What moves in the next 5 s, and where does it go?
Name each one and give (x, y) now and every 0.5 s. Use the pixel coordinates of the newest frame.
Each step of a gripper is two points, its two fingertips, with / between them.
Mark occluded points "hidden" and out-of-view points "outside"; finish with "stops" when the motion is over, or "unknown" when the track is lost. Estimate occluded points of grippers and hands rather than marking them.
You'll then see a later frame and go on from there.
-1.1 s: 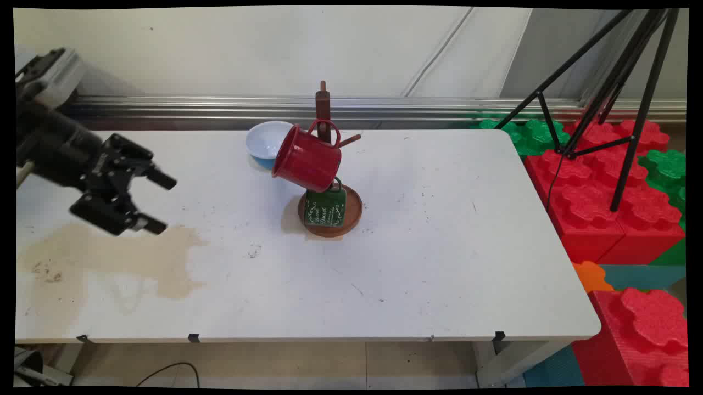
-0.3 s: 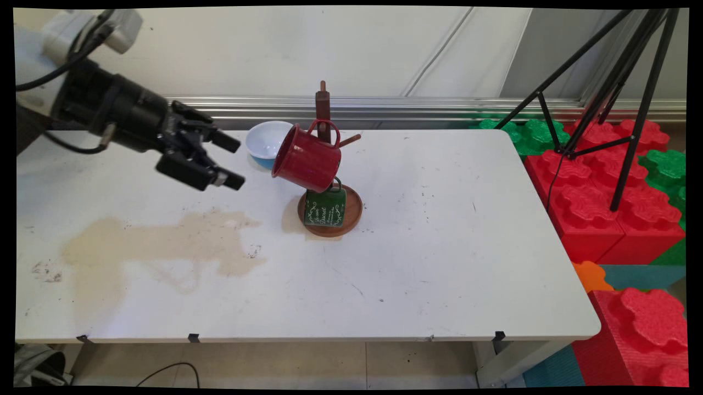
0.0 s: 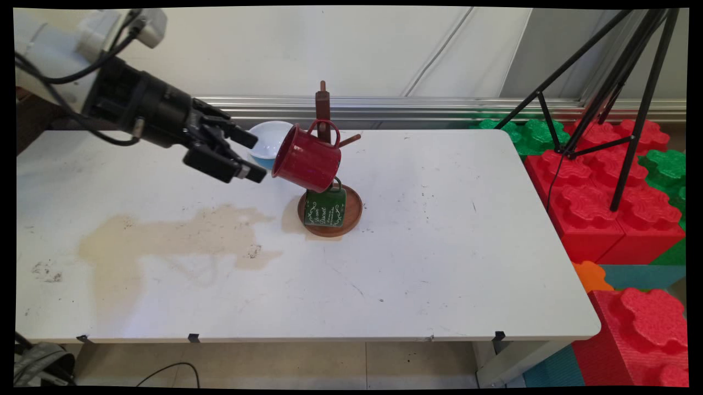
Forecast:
red mug: (308, 158) (308, 158) (310, 158) (311, 158) (311, 157) (308, 155) (304, 153) (291, 160) (256, 187) (219, 178) (212, 161)
robot gripper: (256, 143)/(265, 177) (279, 148)/(288, 177) (292, 155)/(300, 178) (301, 164)/(308, 179) (306, 169)/(312, 178) (301, 167)/(306, 176) (297, 165)/(301, 174) (280, 173)/(284, 182) (241, 202)/(242, 211) (206, 192)/(205, 200) (202, 174)/(200, 182)

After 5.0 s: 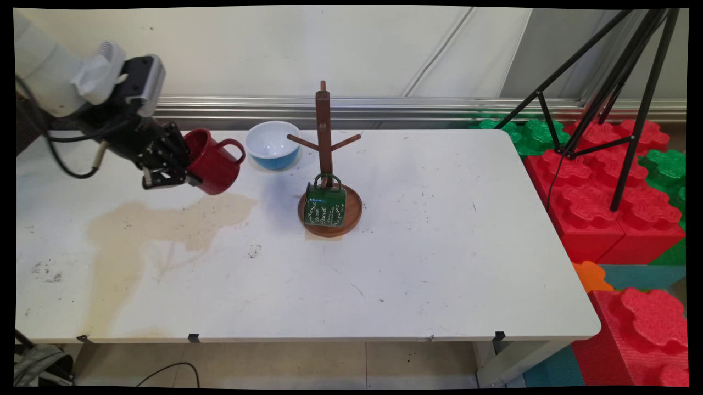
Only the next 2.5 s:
red mug: (212, 161) (224, 157) (235, 166) (239, 175) (236, 179) (234, 181)
robot gripper: (202, 174)/(200, 182) (217, 169)/(214, 177) (229, 177)/(226, 184) (234, 185)/(231, 192) (231, 189)/(228, 196) (230, 191)/(226, 198)

